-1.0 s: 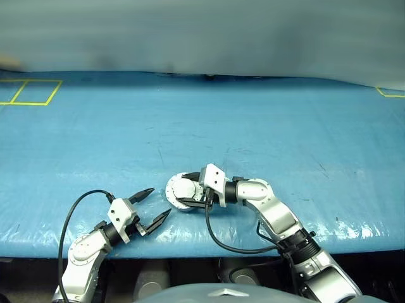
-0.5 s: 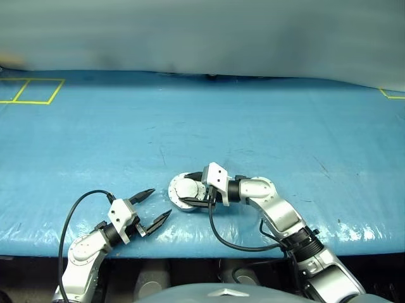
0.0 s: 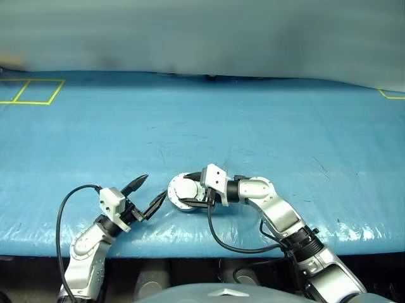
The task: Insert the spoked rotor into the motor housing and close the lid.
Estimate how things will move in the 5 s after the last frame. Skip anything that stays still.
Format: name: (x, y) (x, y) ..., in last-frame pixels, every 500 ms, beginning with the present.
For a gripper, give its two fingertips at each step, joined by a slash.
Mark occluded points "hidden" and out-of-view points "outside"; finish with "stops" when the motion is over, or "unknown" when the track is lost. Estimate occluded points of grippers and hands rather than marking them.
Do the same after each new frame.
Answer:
round silver motor lid: (186, 191) (186, 191) (187, 191) (187, 191) (187, 191) (186, 192) (186, 190) (190, 177) (196, 155) (187, 156) (177, 168)
round silver motor housing: (187, 194) (187, 194) (187, 194) (187, 194) (187, 194) (187, 194) (187, 193) (190, 179) (196, 157) (187, 158) (177, 170)
left gripper: (149, 174)/(168, 190) (157, 177)/(170, 189) (167, 184)/(173, 191) (176, 191)/(176, 194) (174, 192)/(174, 195) (174, 193)/(174, 195) (171, 190)/(171, 194) (165, 178)/(164, 184) (170, 170)/(169, 177) (172, 170)/(171, 177) (180, 168)/(178, 177)
right gripper: (178, 200)/(183, 177) (179, 200)/(185, 176) (181, 200)/(188, 174) (182, 199)/(191, 173) (190, 191)/(199, 181) (196, 191)/(201, 194) (197, 192)/(201, 195) (202, 177)/(206, 183) (210, 157)/(213, 165) (201, 161)/(205, 170) (191, 169)/(196, 178)

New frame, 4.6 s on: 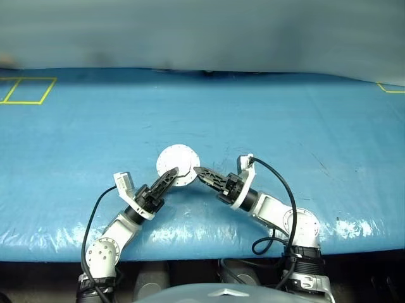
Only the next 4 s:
round silver motor lid: (178, 165) (176, 169) (174, 171) (160, 157) (149, 134) (149, 135) (145, 138) stops
round silver motor housing: (178, 167) (176, 171) (174, 173) (161, 159) (150, 136) (149, 138) (145, 142) stops
left gripper: (178, 167)/(176, 176) (181, 168)/(179, 177) (181, 167)/(179, 177) (166, 151)/(165, 160) (153, 127)/(153, 135) (140, 132)/(139, 139) (121, 137)/(126, 141) (153, 144)/(173, 155) (176, 153)/(194, 173)
right gripper: (193, 167)/(197, 176) (191, 170)/(196, 178) (191, 168)/(197, 178) (196, 160)/(203, 171) (201, 156)/(206, 166) (204, 156)/(208, 165) (210, 152)/(216, 159) (228, 150)/(246, 143) (231, 159)/(250, 147)

